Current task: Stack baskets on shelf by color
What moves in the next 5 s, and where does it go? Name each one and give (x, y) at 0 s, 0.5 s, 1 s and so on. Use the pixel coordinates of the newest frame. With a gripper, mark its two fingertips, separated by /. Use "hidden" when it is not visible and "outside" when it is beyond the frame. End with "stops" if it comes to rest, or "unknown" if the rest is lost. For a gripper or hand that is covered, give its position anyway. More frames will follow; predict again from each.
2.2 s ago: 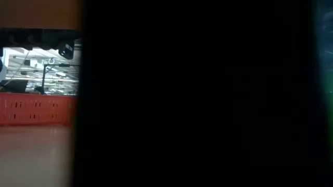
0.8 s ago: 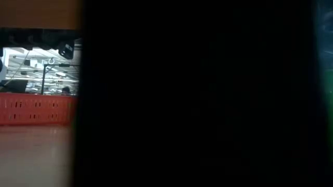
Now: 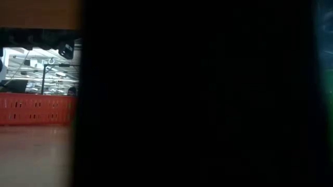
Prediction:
black robot gripper: outside outside outside outside outside outside outside (73, 88)/(88, 88) (70, 97)/(89, 97) (72, 101)/(88, 101) (74, 105)/(84, 105)

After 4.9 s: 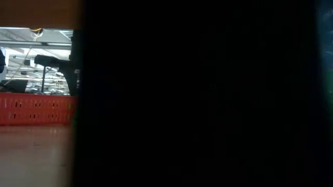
red plastic basket: (37, 109) (38, 109) (38, 110) (64, 76) (78, 49) (75, 34) hidden hidden hidden hidden hidden

